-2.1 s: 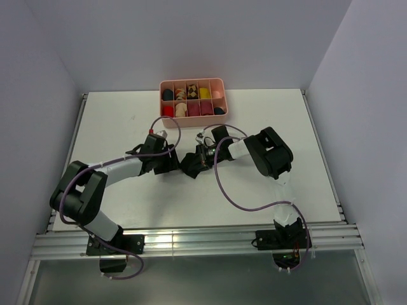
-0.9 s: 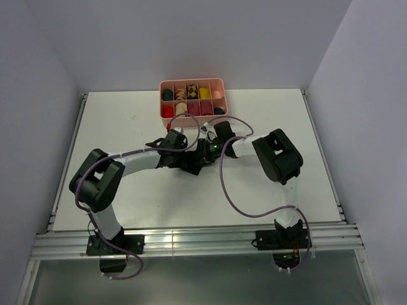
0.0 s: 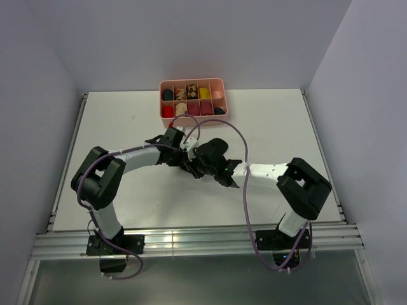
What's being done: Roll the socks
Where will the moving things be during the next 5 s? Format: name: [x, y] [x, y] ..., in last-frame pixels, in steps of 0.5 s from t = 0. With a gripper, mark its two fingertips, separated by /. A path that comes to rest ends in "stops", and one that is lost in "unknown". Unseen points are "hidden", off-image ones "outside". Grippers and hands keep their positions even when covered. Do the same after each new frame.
robot's left gripper: [181, 165]/[185, 165] [181, 165]/[185, 164] [181, 164]/[185, 164] [180, 162]/[184, 162] [180, 161]/[184, 162] [180, 161]/[184, 162] [167, 159]/[182, 157] [166, 166]/[179, 158] [175, 171]/[184, 165] [183, 166]/[183, 166] [180, 161]/[180, 161]
robot's right gripper: [187, 169]/[191, 165] [188, 168]/[192, 164] [194, 166]/[209, 155] [188, 178]/[197, 166] [186, 178]/[193, 167] [188, 170]/[191, 167] [189, 169]/[189, 169] [189, 175]/[189, 175] [188, 174]/[188, 174] [189, 173]/[189, 173] [185, 167]/[192, 163]

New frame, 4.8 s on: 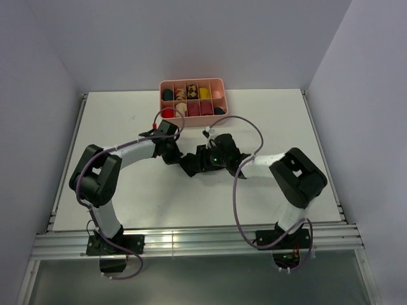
robot's left gripper: [181, 162]/[181, 162] [179, 164]/[179, 164] [178, 164]/[178, 164] [177, 165]/[180, 164] [169, 165]/[179, 158] [178, 172]/[187, 165] [178, 178]/[185, 173] [184, 174]/[184, 174] stops
robot's right gripper: [189, 167]/[195, 165] [182, 175]/[188, 169] [182, 176]/[186, 171] [183, 175]/[183, 175] [187, 180]/[187, 180] [190, 179]/[190, 179] [190, 180]/[190, 180] [190, 181]/[193, 180] [185, 180]/[192, 174] [186, 185]/[192, 179] [189, 181]/[189, 181]

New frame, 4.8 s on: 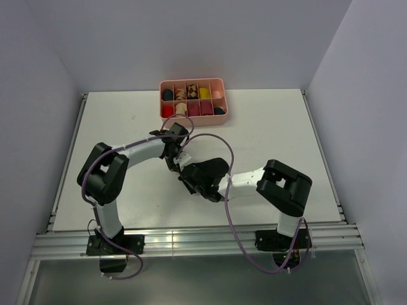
robot's left gripper: [183, 172]/[183, 172] [181, 173]/[184, 171] [175, 174]/[186, 166] [176, 178]/[187, 171] [180, 178]/[187, 173] [187, 173]/[192, 170] [189, 171]/[192, 170] [190, 173]/[192, 172] [190, 173]/[192, 172] [190, 173]/[192, 172] [186, 175]/[191, 172]
robot's right gripper: [188, 181]/[188, 181] [195, 181]/[195, 181] [196, 183]/[196, 183] [197, 184]/[197, 184] [197, 183]/[197, 183] [198, 181]/[198, 182] [201, 172]/[207, 170] [191, 182]/[197, 177] [192, 183]/[199, 179] [193, 182]/[200, 177] [197, 182]/[197, 182]

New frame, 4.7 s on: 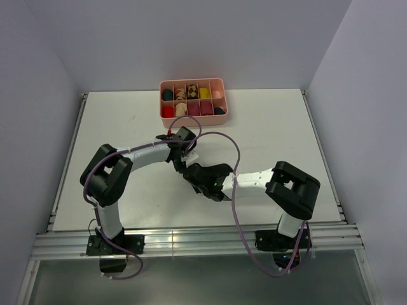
robot's left gripper: [190, 173]/[192, 172] [182, 174]/[193, 169] [193, 172]/[204, 171] [202, 175]/[205, 176] [201, 173]/[201, 173] [199, 171]/[199, 171] [192, 162]/[195, 162] [175, 162]/[187, 157] [178, 179]/[190, 173] [187, 178]/[193, 175] [190, 176]/[195, 174]
robot's right gripper: [196, 182]/[198, 180] [201, 186]/[201, 186] [199, 187]/[199, 187] [198, 186]/[198, 186] [199, 189]/[199, 189] [200, 189]/[200, 189] [196, 187]/[196, 187] [198, 186]/[198, 186] [200, 185]/[200, 185] [200, 185]/[200, 185] [206, 180]/[212, 179]

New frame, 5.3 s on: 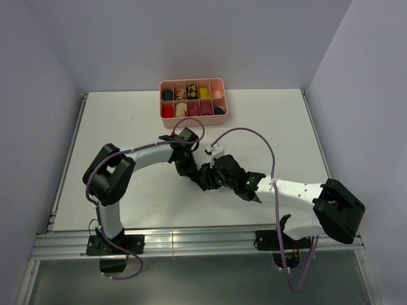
black sock: [209, 176] [211, 174] [213, 175] [217, 176] [223, 175] [225, 175] [224, 174] [222, 173] [214, 174] [207, 175] [207, 175]
robot's left gripper: [190, 176]/[195, 174] [190, 176]/[195, 174] [188, 176]/[199, 173] [186, 172]/[198, 167] [196, 175]/[208, 171] [199, 174]/[209, 172] [205, 174]/[214, 173] [206, 172]/[214, 171] [193, 173]/[201, 172] stops
robot's right gripper: [202, 179]/[208, 175] [196, 187]/[202, 182] [201, 184]/[201, 184] [212, 183]/[212, 183] [217, 182]/[217, 182] [218, 182]/[218, 182] [218, 181]/[219, 182] [228, 169]/[233, 169] [215, 179]/[222, 177] [195, 182]/[202, 177] [197, 185]/[203, 181]

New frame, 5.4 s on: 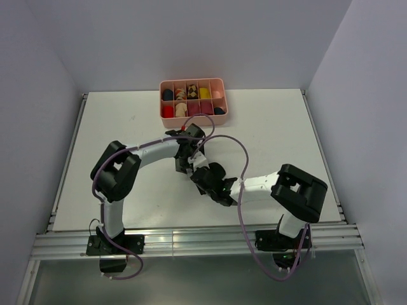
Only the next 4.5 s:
black sock: [209, 175] [210, 176] [213, 179] [212, 177] [211, 176] [210, 176] [206, 175] [201, 174] [197, 176] [196, 175]
robot's left gripper: [187, 172]/[202, 171] [178, 165]/[195, 158] [186, 177]/[202, 173] [192, 176]/[206, 172] [195, 175]/[205, 173] [195, 175]/[205, 174] [192, 171]/[203, 170] [169, 166]/[186, 160] [174, 176]/[187, 168] [183, 174]/[191, 169]
robot's right gripper: [200, 181]/[200, 181] [204, 183]/[204, 183] [208, 185]/[208, 185] [209, 185]/[209, 185] [210, 171]/[214, 170] [206, 184]/[212, 180] [206, 178]/[206, 178] [201, 176]/[201, 176] [195, 177]/[195, 177] [194, 176]/[194, 176]

